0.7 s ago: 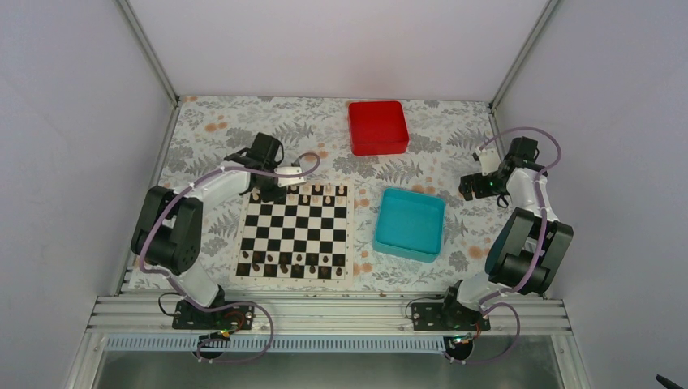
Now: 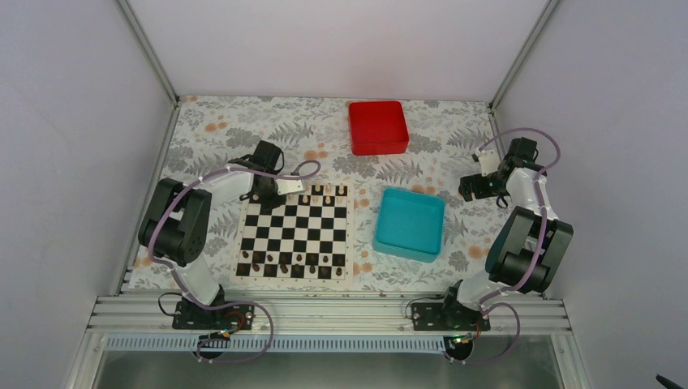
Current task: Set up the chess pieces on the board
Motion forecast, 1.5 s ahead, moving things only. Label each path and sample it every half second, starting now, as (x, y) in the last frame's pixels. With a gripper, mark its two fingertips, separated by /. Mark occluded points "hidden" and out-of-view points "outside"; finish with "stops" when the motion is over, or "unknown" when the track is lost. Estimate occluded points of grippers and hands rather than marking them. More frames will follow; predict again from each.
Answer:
robot's left gripper: (281, 196)/(282, 199) (281, 197)/(282, 200) (279, 196)/(280, 203) (271, 152)/(281, 185)

